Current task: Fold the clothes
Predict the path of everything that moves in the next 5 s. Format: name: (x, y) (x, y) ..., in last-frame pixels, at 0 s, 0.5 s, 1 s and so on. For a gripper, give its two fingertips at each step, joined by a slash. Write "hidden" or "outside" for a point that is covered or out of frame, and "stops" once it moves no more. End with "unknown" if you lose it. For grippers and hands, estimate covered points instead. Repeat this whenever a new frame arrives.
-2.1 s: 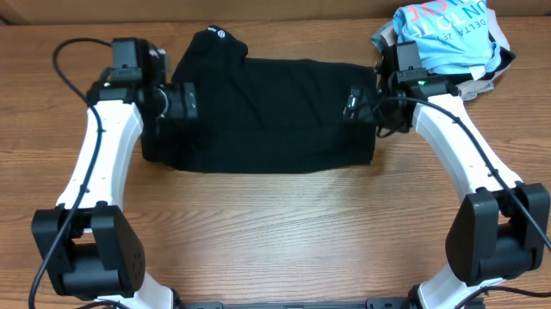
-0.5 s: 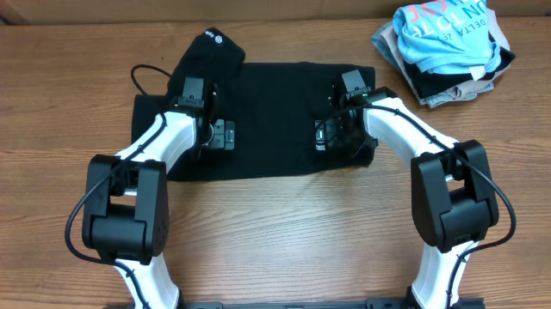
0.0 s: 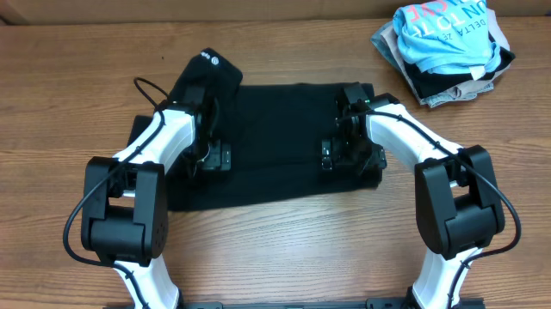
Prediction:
black t-shirt with white logo: (251, 143) (256, 162) stops
robot's left gripper: (183, 173)/(222, 171) (181, 195)/(221, 192) (183, 95)/(225, 95) (188, 62)/(226, 68) (187, 68)/(221, 72) (200, 75)/(212, 76) (200, 60)/(201, 60) (195, 62)/(196, 62) (196, 65)/(196, 65) (194, 70)/(195, 70) (187, 87)/(187, 87)
robot's right gripper: (329, 171)/(367, 170) (329, 183)/(367, 186) (328, 105)/(369, 106) (329, 99)/(370, 99) (330, 99)/(370, 99) (330, 89)/(366, 89) (333, 79)/(364, 80) (353, 94)/(378, 98) (356, 96)/(368, 97) (368, 94)/(368, 94) (378, 91)/(378, 91)

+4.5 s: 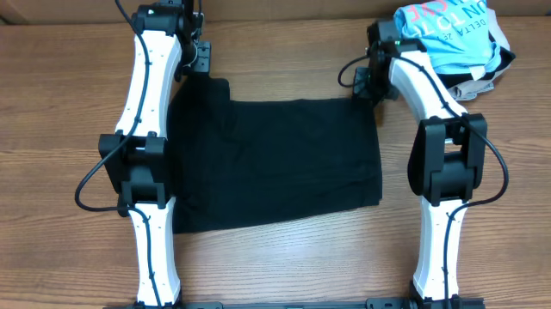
black t-shirt with white logo: (256, 162) (256, 163) (256, 164) (254, 169) (253, 177) stops
robot's left gripper: (194, 70)/(195, 70) (187, 87)/(187, 87) (184, 92)/(185, 92) (169, 107)/(169, 107) (175, 137)/(175, 137) (167, 166)/(185, 166) (146, 127)/(189, 126) (91, 49)/(152, 46) stops
robot's right gripper: (368, 94)/(368, 94) (378, 91)/(378, 91) (377, 97)/(377, 97) (394, 95)/(394, 95) (386, 134)/(386, 134) (378, 165)/(392, 167) (367, 153)/(389, 157) (354, 128)/(380, 133) (367, 123)/(403, 128) (358, 156)/(391, 161) (357, 163)/(374, 166)

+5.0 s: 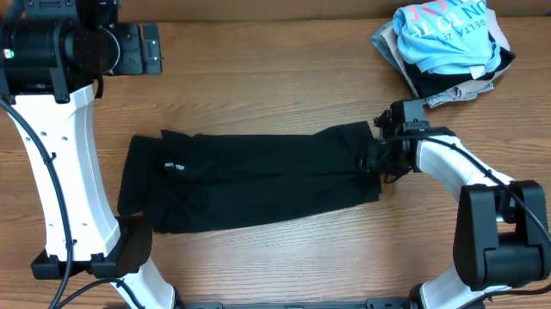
black t-shirt with white logo: (251, 179) (268, 178) (285, 177) (282, 178) (275, 178) (269, 179) stops
robot's left gripper: (92, 53)/(152, 50) (92, 53)/(152, 50) (90, 44)/(151, 41) (91, 42)/(152, 39) (105, 48)/(161, 46) (105, 46)/(161, 44) (133, 74)/(183, 72) (160, 129)/(202, 129) (175, 152)/(211, 157) (185, 155)/(214, 161) (168, 165)/(197, 166)
robot's right gripper: (357, 163)/(374, 166) (368, 173)/(370, 174) (419, 159)/(420, 160) (357, 151)/(359, 151) (292, 170)/(319, 168) (306, 174)/(333, 173) (306, 174)/(335, 171) (341, 151)/(374, 156) (342, 151)/(377, 156) (345, 156)/(380, 161) (345, 157)/(380, 163)

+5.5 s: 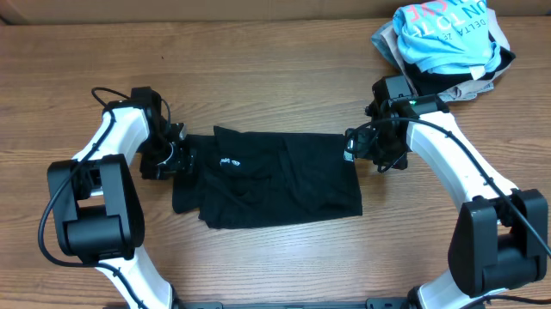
black t-shirt with white logo: (269, 179) (263, 176) (248, 168) (247, 167) (259, 165) (274, 167) (287, 169) (291, 169) (288, 168) (285, 169) (282, 169)
robot's left gripper: (169, 179)/(197, 177) (194, 175)/(194, 175) (166, 140)/(166, 140) (182, 133)/(182, 133) (240, 119)/(241, 119) (297, 118)/(297, 118) (338, 131)/(338, 131) (347, 129)/(369, 145) (282, 54)/(322, 66) (209, 45)/(250, 45) (202, 46)/(244, 46)
robot's right gripper: (345, 157)/(380, 163) (345, 156)/(380, 162) (345, 157)/(373, 161) (345, 161)/(370, 165) (380, 125)/(407, 135) (413, 119)/(439, 134) (413, 116)/(440, 131) (414, 114)/(440, 129) (402, 115)/(428, 129) (298, 152)/(329, 147) (285, 170)/(307, 158)

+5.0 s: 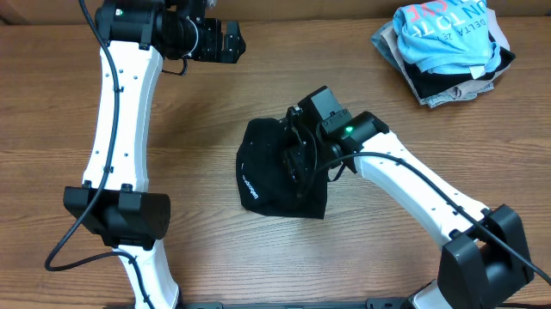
black t-shirt with white logo: (282, 169) (291, 170) (298, 171) (300, 172) (300, 172) (300, 172) (300, 172) (288, 160) (263, 153) (261, 153) (265, 149)
robot's left gripper: (202, 46)/(244, 46) (200, 46)/(242, 46) (195, 46)/(238, 47) (192, 47)/(236, 49) (204, 63)/(247, 70) (265, 145)/(295, 161) (252, 170)/(284, 186) (227, 158)/(263, 167) (199, 147)/(237, 149) (186, 105)/(227, 105) (184, 90)/(226, 91)
robot's right gripper: (285, 170)/(307, 158) (321, 184)/(321, 184) (335, 206)/(339, 206) (322, 186)/(352, 186) (316, 157)/(348, 163) (380, 127)/(407, 147) (352, 127)/(381, 143) (340, 124)/(368, 141) (294, 146)/(323, 167) (277, 150)/(299, 164) (281, 138)/(299, 152)

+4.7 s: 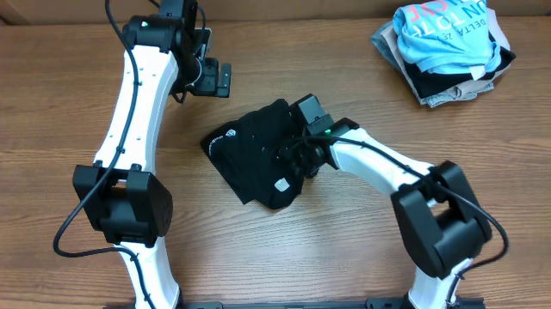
black t-shirt with white logo: (260, 153) (268, 146) (268, 146) (268, 146) (259, 142) (263, 126) (272, 76) (331, 24) (402, 6) (438, 13) (457, 32)
robot's left gripper: (184, 90)/(227, 91) (183, 90)/(226, 90) (178, 91)/(221, 91) (173, 92)/(216, 92) (173, 91)/(216, 92) (173, 91)/(216, 92) (173, 88)/(216, 88) (173, 87)/(216, 87) stops
robot's right gripper: (273, 154)/(293, 167) (300, 115)/(317, 129) (310, 130)/(337, 151) (261, 153)/(293, 170) (264, 153)/(276, 160) (271, 147)/(275, 148) (278, 76)/(281, 78) (353, 8)/(355, 10) outside outside/(467, 3) (466, 23)/(485, 50)

